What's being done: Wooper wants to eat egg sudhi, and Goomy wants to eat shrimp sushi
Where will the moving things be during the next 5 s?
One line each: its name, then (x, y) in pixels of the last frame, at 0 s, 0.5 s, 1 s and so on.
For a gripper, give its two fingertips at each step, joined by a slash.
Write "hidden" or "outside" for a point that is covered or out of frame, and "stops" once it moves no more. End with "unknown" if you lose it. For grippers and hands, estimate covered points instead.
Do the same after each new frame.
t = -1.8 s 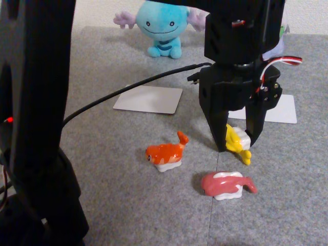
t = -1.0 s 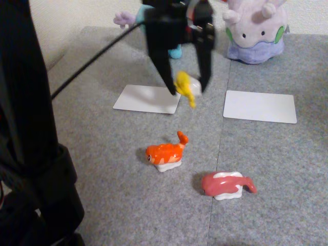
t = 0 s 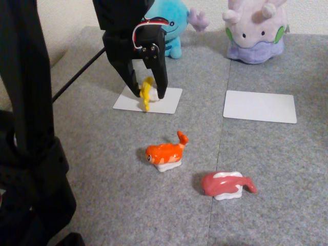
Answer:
orange shrimp sushi figure: (167, 154) (167, 154) (167, 154) (167, 154) (167, 154) (167, 155) (167, 156) (167, 156) (164, 154) (179, 111) (219, 59)
gripper: (143, 96)/(149, 96) (145, 97)/(151, 97) (144, 98)/(158, 98) (129, 55)/(144, 54) (142, 106)/(159, 109) (142, 152)/(158, 157) (159, 151)/(174, 156) (156, 164)/(171, 169) (158, 163)/(160, 164) (169, 132)/(171, 132) (220, 31)/(222, 31)

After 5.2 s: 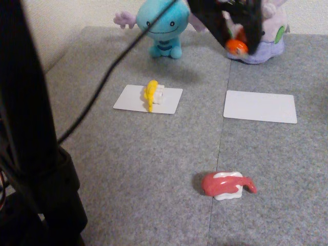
orange shrimp sushi figure: (238, 44) (245, 61) (251, 78) (257, 93) (258, 94) (259, 96) stops
gripper: (236, 51)/(238, 51) (250, 72)/(252, 72) (247, 101)/(249, 101) (251, 103)/(260, 102) (251, 102)/(266, 102) (209, 23)/(236, 18) outside outside (49, 51)/(77, 47) (68, 109)/(87, 107) (71, 112)/(71, 112)

